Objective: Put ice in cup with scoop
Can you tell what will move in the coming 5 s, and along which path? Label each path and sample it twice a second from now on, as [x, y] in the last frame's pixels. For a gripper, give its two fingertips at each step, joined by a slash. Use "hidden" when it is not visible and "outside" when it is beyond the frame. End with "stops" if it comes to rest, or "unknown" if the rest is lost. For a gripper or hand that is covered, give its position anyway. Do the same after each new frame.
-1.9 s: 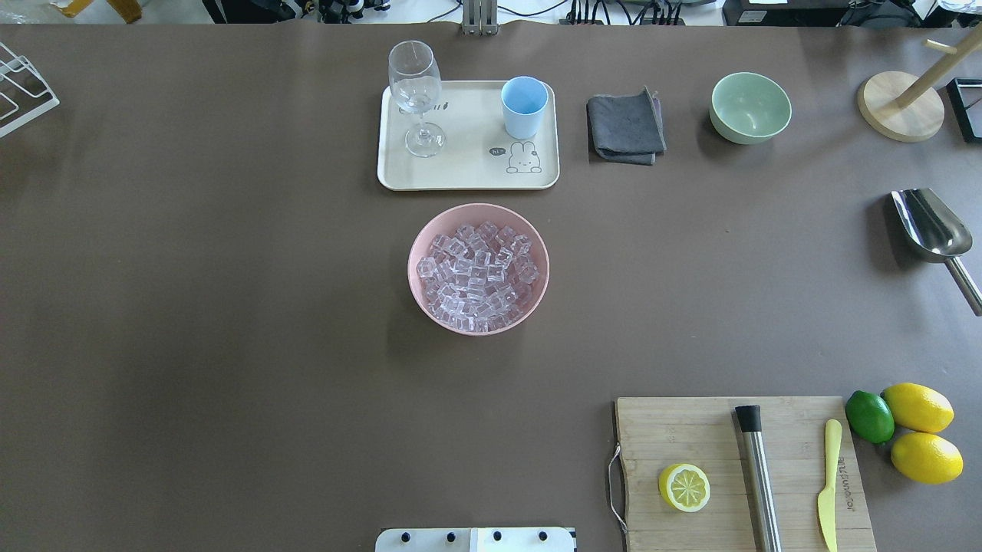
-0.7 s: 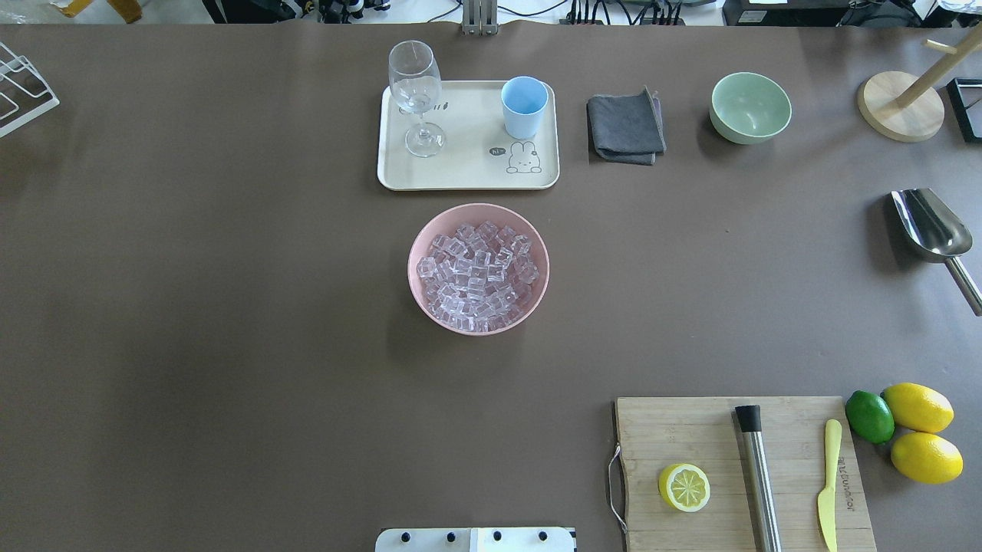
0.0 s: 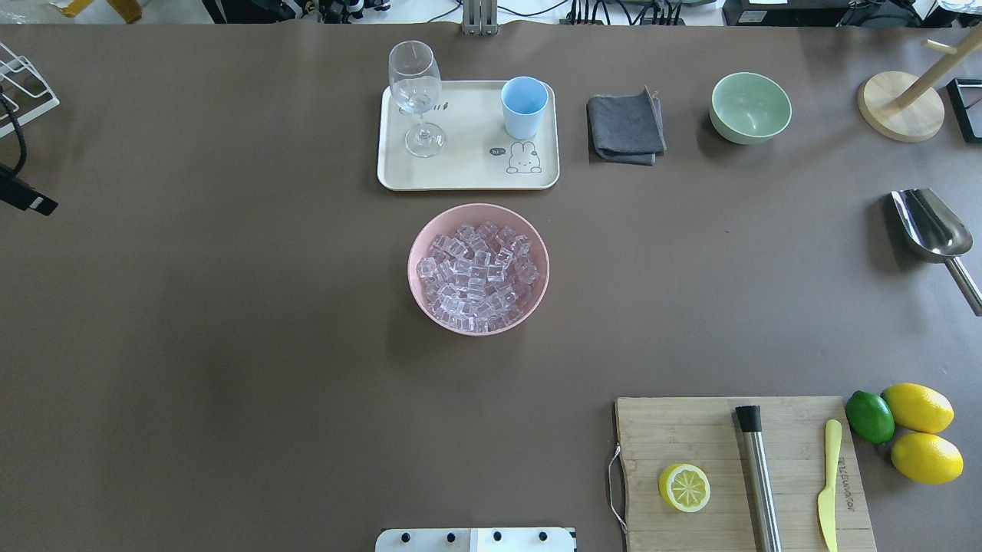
robot's left gripper: [19, 178]/[54, 208] [146, 216]/[164, 258] [200, 229]/[211, 276] [239, 248]/[246, 299] [276, 266]/[277, 319] [317, 272]/[317, 326] [343, 267]/[344, 321] [372, 277]/[373, 332] [386, 266]/[386, 320] [389, 252]/[389, 306] [389, 251]/[391, 305]
robot's right gripper: outside outside [966, 294]/outside [952, 302]/outside [948, 306]/outside [953, 302]/outside [949, 294]/outside [950, 300]/outside [956, 306]/[980, 306] [953, 306]/[965, 306] [962, 297]/[974, 295]

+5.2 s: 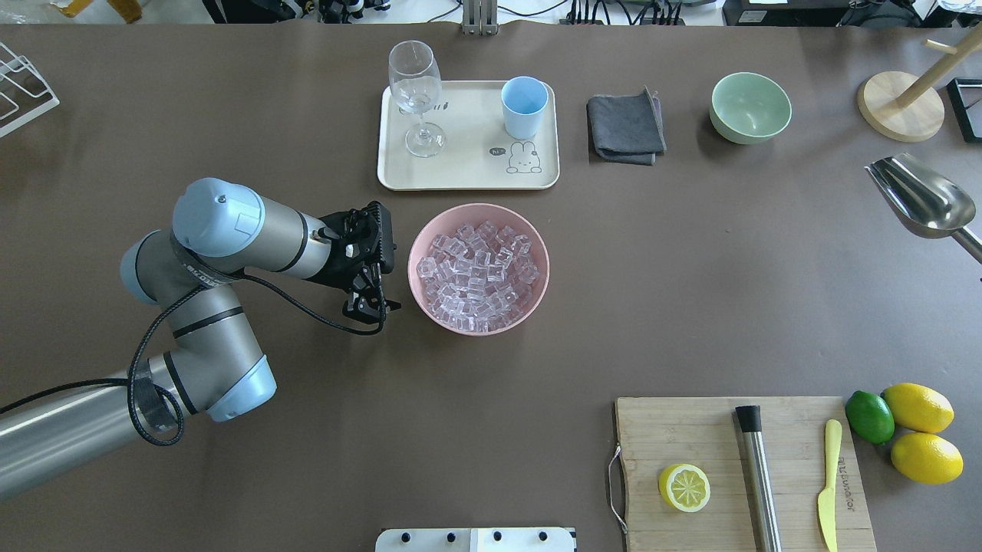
metal scoop: [933, 207] [910, 180] [867, 180] [823, 183] [760, 199] [679, 230] [610, 244] [577, 244] [571, 244] hidden hidden
robot's left gripper: [390, 253]/[393, 306] [390, 254]/[393, 307] [391, 255]/[394, 308] [395, 256]/[398, 309] [402, 263]/[405, 316] stops
robot's right gripper: outside outside [963, 215]/[969, 200] [948, 193]/[950, 175] [859, 212]/[859, 195] [769, 243]/[769, 226] [704, 250]/[705, 233] [658, 243]/[659, 226] [648, 246]/[648, 230] [638, 248]/[639, 233] [633, 253]/[634, 238]

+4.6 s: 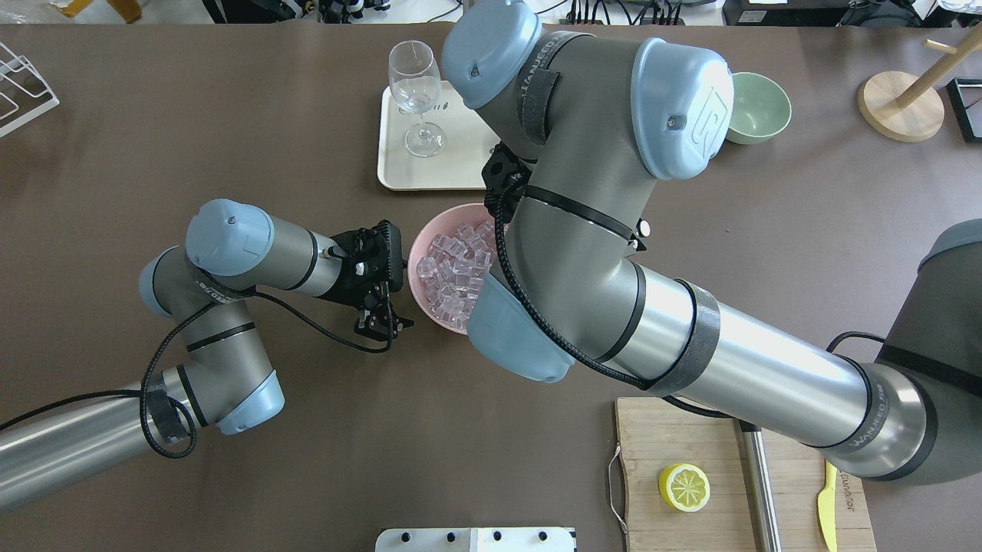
metal scoop: hidden hidden hidden hidden [541, 269] [531, 261] [526, 253] [515, 258] [507, 262] [502, 262] [490, 258]
pink bowl of ice: [479, 268] [479, 268] [479, 268] [477, 268] [474, 268] [474, 268] [474, 268] [470, 268] [466, 268] [462, 268] [457, 269]
small portion of clear ice cubes: [473, 270] hidden hidden hidden [467, 270] [463, 268] [461, 266] [456, 266] [450, 267] [446, 267] [435, 264]
robot's right gripper: [638, 249]/[639, 233] [631, 255]/[632, 239] [613, 262]/[614, 246] [610, 264]/[611, 249] [626, 271]/[627, 255] [620, 265]/[621, 250] [606, 256]/[608, 240] [596, 260]/[597, 245] [587, 261]/[587, 245] [572, 257]/[572, 242] [568, 261]/[568, 246]

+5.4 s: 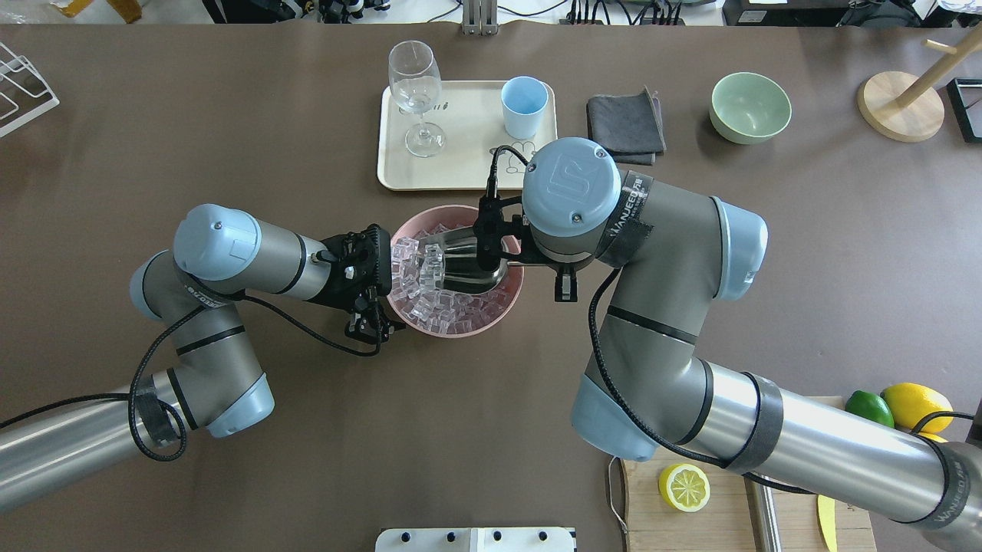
metal scoop: [483, 259] [490, 256] [489, 251] [497, 237] [525, 206] [553, 174] [570, 151] [582, 132] [593, 113] [591, 103] [583, 94]
small portion of clear ice cubes: [428, 264] [435, 258] [438, 251] [449, 235] [482, 201] [514, 167] [535, 145] [550, 129] [564, 113] [564, 106] [555, 96]
robot's left gripper: [397, 273]/[398, 326] [397, 272]/[398, 325] [394, 271]/[395, 324] [389, 270]/[390, 323] [389, 269]/[389, 322] [379, 270]/[379, 323] [352, 261]/[348, 316] [320, 258]/[313, 315] [246, 245]/[242, 297] [114, 204]/[134, 242] outside
robot's right gripper: [564, 271]/[564, 256] [577, 268]/[577, 254] [570, 269]/[572, 255] [564, 273]/[566, 260] [587, 252]/[589, 239] [639, 209]/[645, 198] [661, 168]/[669, 159] [648, 154]/[656, 145] [660, 152]/[668, 142] [662, 139]/[669, 129] [653, 121]/[661, 111]

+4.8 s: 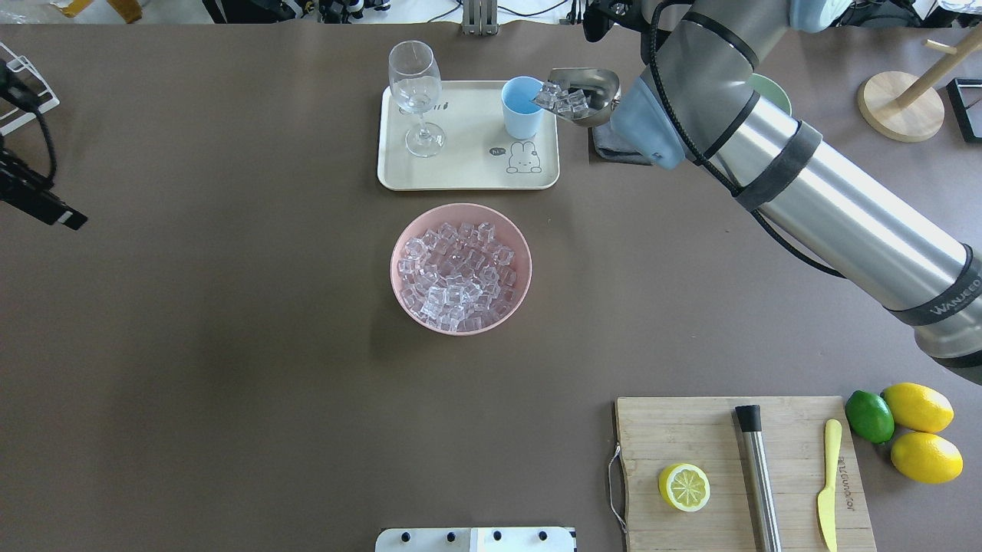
metal scoop: [588, 97] [573, 88] [574, 91] [582, 92] [649, 99] [781, 133] [942, 212] [943, 221] [944, 230] [943, 236] [939, 245]
small portion of clear ice cubes: [562, 100] [543, 88] [522, 96] stops
robot's left gripper: outside/[24, 209] outside outside outside outside stops
robot's right gripper: [656, 127]/[664, 116] [652, 115]/[659, 104] [655, 115]/[663, 104] [677, 125]/[684, 114] [786, 176]/[799, 168] [920, 245]/[934, 243] [966, 286]/[980, 286] [971, 295]/outside [970, 302]/outside [967, 305]/[980, 305] [966, 308]/[980, 308]

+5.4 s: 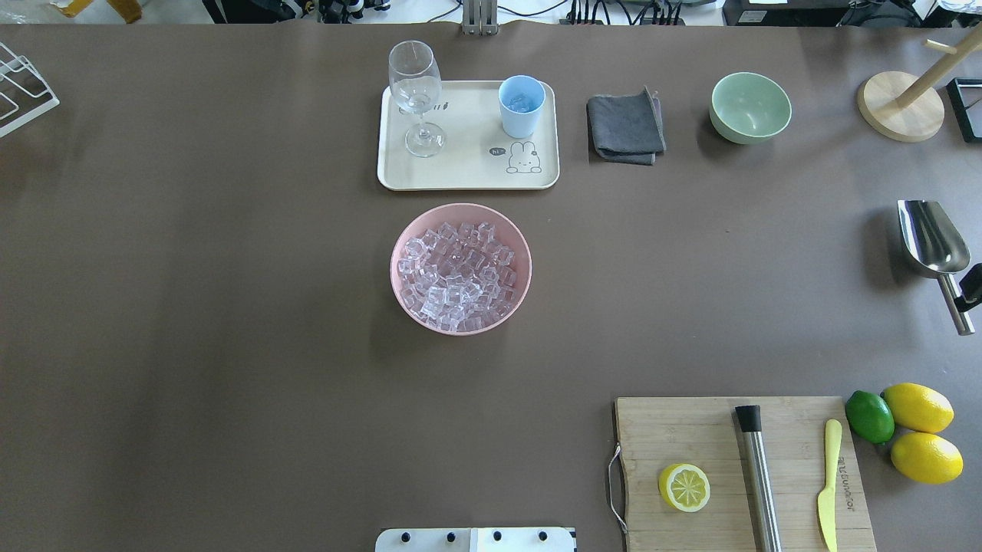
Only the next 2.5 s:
robot's right gripper: [957, 307]/outside [940, 293]/outside outside outside outside outside

